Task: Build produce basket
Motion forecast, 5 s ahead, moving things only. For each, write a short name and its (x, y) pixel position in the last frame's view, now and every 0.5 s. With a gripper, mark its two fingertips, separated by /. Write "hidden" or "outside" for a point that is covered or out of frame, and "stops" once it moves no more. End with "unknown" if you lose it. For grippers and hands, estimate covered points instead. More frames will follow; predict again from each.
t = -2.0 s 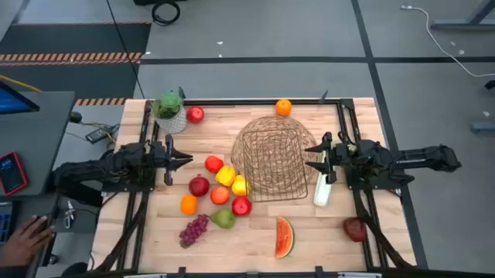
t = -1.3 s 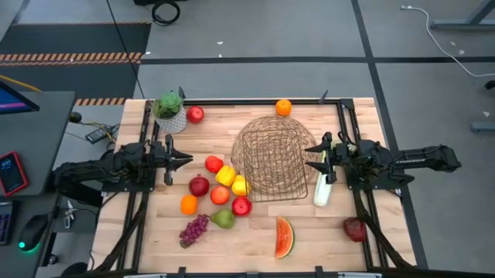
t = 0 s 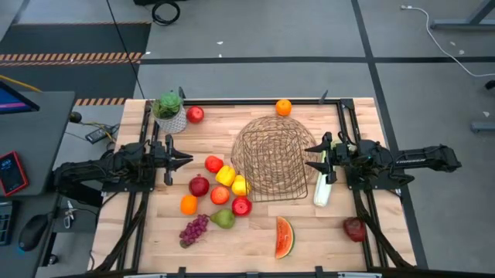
robot's left gripper: (194, 157)/(194, 160) (194, 157)/(194, 160) (193, 155)/(193, 157) (188, 181)/(186, 183) (190, 190)/(189, 192) (194, 195)/(193, 198) (202, 197)/(201, 200) (202, 192)/(202, 202) (192, 186)/(198, 200) (177, 194)/(190, 201) (184, 199)/(198, 205)

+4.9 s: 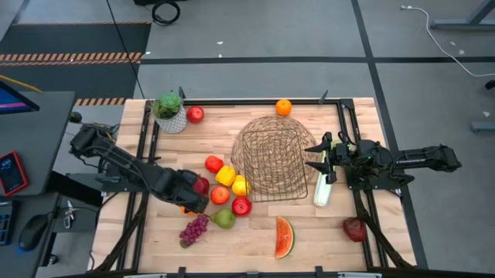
orange bell pepper: (189, 205) hidden hidden hidden (192, 203) hidden (241, 164) (246, 159) (255, 160) (266, 167) (268, 170)
robot's left gripper: (183, 198)/(198, 205) (184, 199)/(198, 206) (184, 201)/(198, 207) (186, 203)/(196, 209) (186, 198)/(195, 208) (221, 168)/(222, 184) (249, 158)/(238, 163) (251, 158)/(240, 150) (263, 169)/(254, 161) (273, 163)/(265, 170) (272, 161)/(265, 176)

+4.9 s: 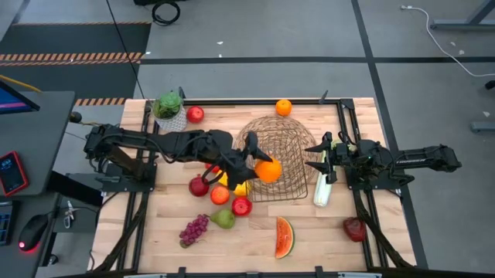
orange bell pepper: (268, 170) (268, 170) (268, 170) (268, 171) (269, 167) (269, 163) (267, 155) (257, 126) (256, 123) (261, 132) (258, 153)
robot's left gripper: (273, 161)/(265, 176) (272, 160)/(265, 177) (268, 161)/(270, 176) (266, 167)/(271, 176) (265, 169)/(272, 171) (265, 173)/(273, 161) (265, 158)/(272, 146) (251, 125)/(258, 116) (253, 127)/(260, 120) (255, 125)/(266, 137) (256, 124)/(266, 137)

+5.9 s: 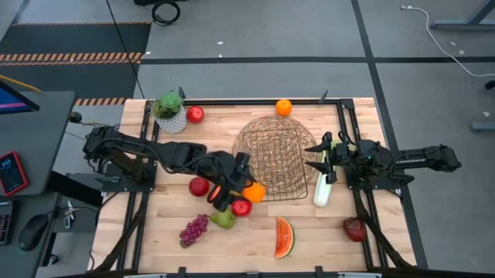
orange bell pepper: (253, 192) (252, 191) (253, 185) (262, 173) (272, 162) (274, 165) (275, 169) (274, 173) (273, 178) stops
robot's left gripper: (257, 183)/(250, 200) (256, 185)/(248, 201) (257, 172)/(249, 188) (265, 164)/(261, 182) (273, 152)/(273, 166) (276, 158)/(276, 172) (275, 162)/(274, 176) (274, 166)/(274, 179) (275, 167)/(274, 184) (271, 156)/(269, 177) (240, 155)/(239, 177)

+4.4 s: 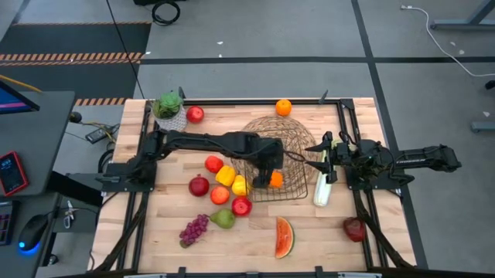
robot's left gripper: (274, 159)/(271, 179) (247, 153)/(245, 174) (226, 158)/(227, 181) (213, 162)/(214, 184) (196, 165)/(205, 184) (200, 171)/(203, 191) (201, 178)/(202, 198) (202, 179)/(205, 199) (198, 181)/(200, 201) (189, 181)/(188, 201) (190, 181)/(186, 199)

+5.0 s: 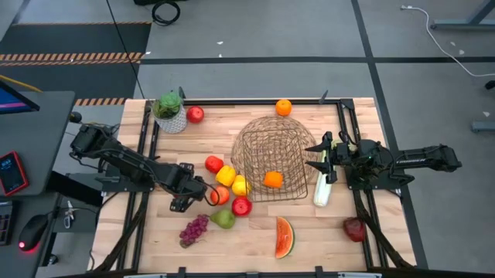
dark red pomegranate: hidden hidden (220, 179) (225, 171) (232, 163) (240, 163) (241, 164) (242, 167) (242, 167) (239, 164) (237, 175)
robot's left gripper: (190, 181)/(186, 199) (205, 177)/(203, 197) (228, 173)/(222, 194) (236, 172)/(222, 180) (240, 173)/(225, 168) (247, 174)/(234, 165) (247, 174)/(235, 165) (245, 179)/(237, 161) (245, 182)/(237, 165) (248, 168)/(235, 172) (245, 172)/(235, 188)

